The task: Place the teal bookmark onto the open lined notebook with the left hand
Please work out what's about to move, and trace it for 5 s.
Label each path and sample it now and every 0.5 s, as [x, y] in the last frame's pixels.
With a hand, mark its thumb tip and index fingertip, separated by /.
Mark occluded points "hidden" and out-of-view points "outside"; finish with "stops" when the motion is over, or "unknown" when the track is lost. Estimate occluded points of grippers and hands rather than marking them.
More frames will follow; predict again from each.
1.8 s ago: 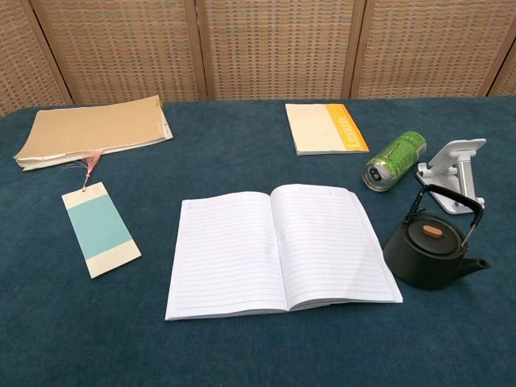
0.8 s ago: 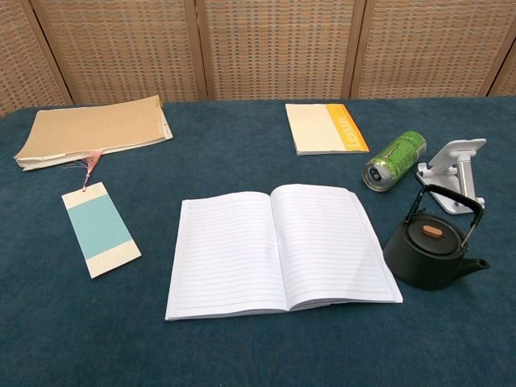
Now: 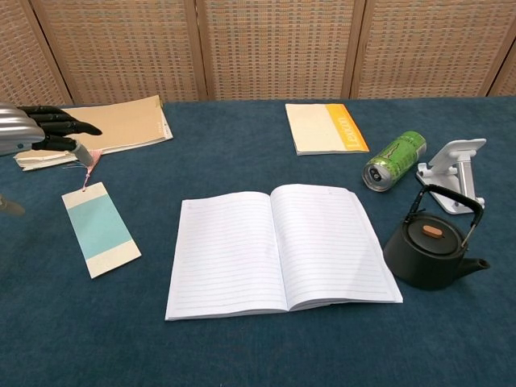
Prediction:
teal and cream bookmark with pink tassel: [99, 227] [99, 227] [99, 227] [99, 227] [99, 227] [97, 229] [98, 223] [119, 204] [164, 194] [206, 208] [232, 230]
five-fingered robot hand: [23, 212]/[90, 164] [48, 229]/[110, 191] [61, 240]/[120, 204] [72, 249]/[128, 215] [74, 250]/[127, 220] [74, 251]/[124, 223] [76, 246]/[124, 218] [95, 227]/[145, 201] [138, 214]/[191, 192] [180, 226]/[234, 207] [206, 244]/[260, 229]

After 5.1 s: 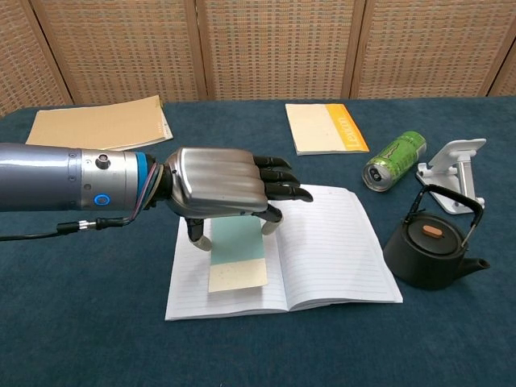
teal and cream bookmark with pink tassel: [237, 234] [244, 238] [252, 248] [252, 248] [252, 248] [252, 248] [253, 248] [255, 250] stops
five-fingered robot hand: [210, 248]/[265, 233] [219, 251]/[272, 237] [222, 257]/[286, 239] [216, 259]/[315, 215] [210, 211]/[273, 198] [193, 210]/[241, 214] [193, 211]/[237, 215] [204, 216]/[246, 222] [209, 213]/[251, 219] [214, 208]/[257, 212] [165, 187]/[222, 119]

